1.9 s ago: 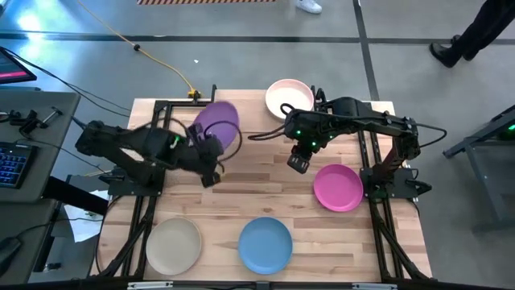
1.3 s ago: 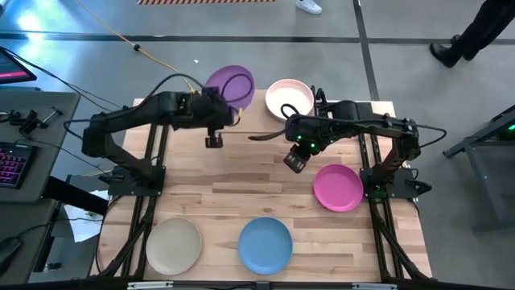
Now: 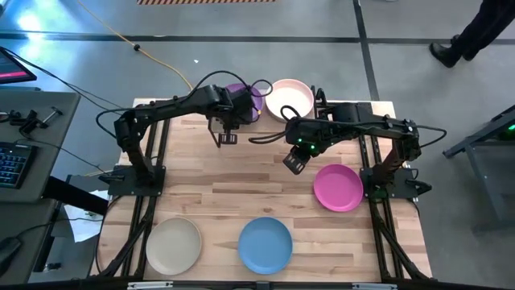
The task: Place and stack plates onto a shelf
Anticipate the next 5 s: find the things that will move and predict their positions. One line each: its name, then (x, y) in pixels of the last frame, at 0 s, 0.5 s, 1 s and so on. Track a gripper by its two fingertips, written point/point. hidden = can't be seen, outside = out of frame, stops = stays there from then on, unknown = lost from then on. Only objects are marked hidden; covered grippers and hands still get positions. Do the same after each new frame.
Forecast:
robot's left gripper: (235, 124)/(235, 124) (237, 125)/(237, 128) (232, 114)/(233, 118) (217, 125)/(218, 129) (208, 143)/(209, 147) stops
robot's right gripper: (293, 156)/(298, 152) (293, 156)/(298, 152) (293, 155)/(298, 150) (300, 147)/(303, 142) (320, 166)/(324, 162) (321, 183)/(326, 180) (319, 194)/(323, 192) (316, 200)/(321, 198) (317, 201)/(322, 199) (319, 201)/(320, 200) (321, 195)/(321, 195)

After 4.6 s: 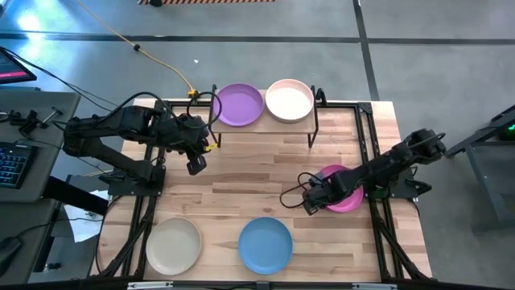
magenta plate: (339, 188) (339, 181) (329, 155) (301, 123) (270, 90) (250, 78) (242, 89) (236, 97) stops
robot's left gripper: (208, 145)/(209, 150) (208, 145)/(209, 150) (207, 145)/(209, 150) (200, 139)/(201, 143) (194, 120)/(197, 124) (185, 107)/(189, 110) (186, 105)/(189, 108) (186, 104)/(190, 108) (186, 104)/(190, 108) (186, 104)/(190, 108) (189, 109)/(193, 113)
robot's right gripper: (320, 201)/(320, 201) (323, 191)/(323, 191) (321, 175)/(321, 175) (300, 127)/(300, 127) (276, 93)/(276, 93) (251, 107)/(251, 107) (250, 120)/(250, 120) (252, 116)/(252, 116) (253, 116)/(253, 116) (253, 116)/(252, 113) (254, 109)/(252, 104)

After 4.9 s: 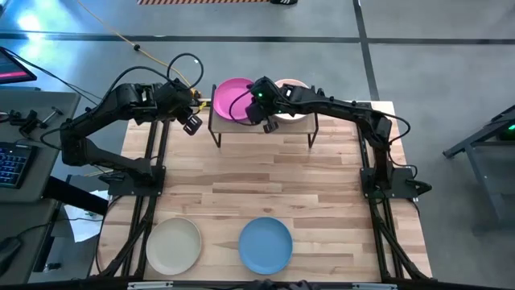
beige plate: (174, 246) (174, 246) (174, 246) (174, 246) (174, 246) (174, 246) (174, 246) (174, 246) (175, 243) (177, 246) (191, 234)
robot's left gripper: (187, 106)/(191, 109) (187, 124)/(190, 127) (185, 148)/(186, 152) (172, 173)/(173, 177) (174, 190)/(174, 195) (175, 207)/(175, 212) (177, 215)/(176, 219) (178, 214)/(178, 219) (178, 214)/(178, 218) (177, 219)/(177, 219) (181, 222)/(181, 222)
robot's right gripper: (253, 111)/(251, 106) (257, 103)/(257, 98) (266, 112)/(267, 106) (271, 132)/(272, 126) (278, 135)/(279, 130) (281, 136)/(281, 131) (281, 137)/(281, 131) (280, 139)/(281, 134) stops

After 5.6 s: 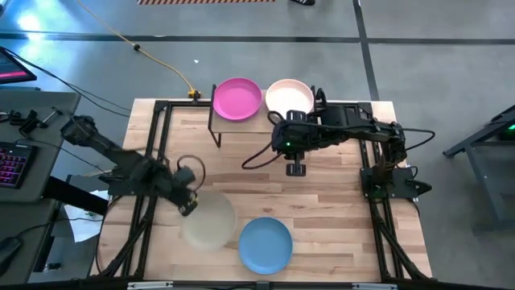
beige plate: (208, 220) (221, 165) (234, 109) (241, 84) (238, 88) (237, 93) (238, 95) (239, 97) (240, 98) stops
robot's left gripper: (190, 200)/(190, 200) (203, 146)/(203, 146) (209, 99)/(209, 99) (218, 81)/(218, 81) (212, 86)/(212, 86) (214, 92)/(214, 92) (214, 93)/(216, 93) (213, 91)/(216, 91) (213, 95)/(216, 95) (216, 96)/(219, 97) (214, 100)/(217, 100)

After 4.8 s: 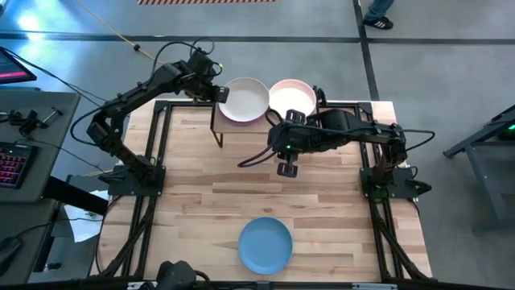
blue plate: (266, 246) (266, 246) (266, 246) (266, 246) (266, 246) (266, 246) (265, 246) (265, 246) (265, 246) (258, 241) (253, 210)
robot's left gripper: (218, 98)/(221, 99) (214, 98)/(216, 99) (207, 119)/(209, 120) (192, 140)/(194, 142) (182, 152)/(184, 155) (180, 165)/(182, 169) (179, 171)/(180, 174) (178, 174)/(179, 178) (177, 174)/(178, 178) (178, 174)/(178, 178) (180, 170)/(181, 173)
robot's right gripper: (276, 148)/(277, 143) (276, 147)/(277, 141) (277, 168)/(278, 163) (271, 189)/(271, 184) (267, 206)/(267, 201) (260, 217)/(259, 212) (260, 221)/(259, 216) (259, 221)/(258, 216) (261, 220)/(261, 219) (261, 217)/(261, 217) (257, 187)/(257, 187)

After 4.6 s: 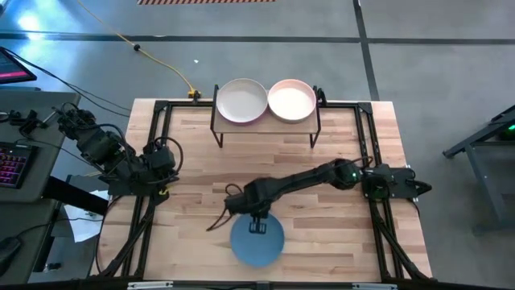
blue plate: (257, 239) (252, 202) (248, 146) (244, 89) (242, 84) (242, 91) (241, 99) (241, 100) stops
robot's left gripper: (178, 174)/(178, 178) (181, 168)/(182, 171) (185, 140)/(187, 143) (182, 121)/(185, 123) (183, 118)/(186, 121) (184, 120)/(187, 122) (188, 123)/(191, 125) (188, 123)/(191, 125) (188, 122)/(191, 125) (182, 120)/(185, 123) (181, 136)/(183, 138)
robot's right gripper: (260, 212)/(260, 212) (258, 178)/(258, 178) (265, 109)/(265, 109) (266, 68)/(266, 68) (265, 81)/(265, 81) (265, 81)/(265, 81) (261, 86)/(261, 86) (261, 85)/(261, 85) (259, 86)/(263, 83) (259, 88)/(262, 85) (266, 92)/(269, 87)

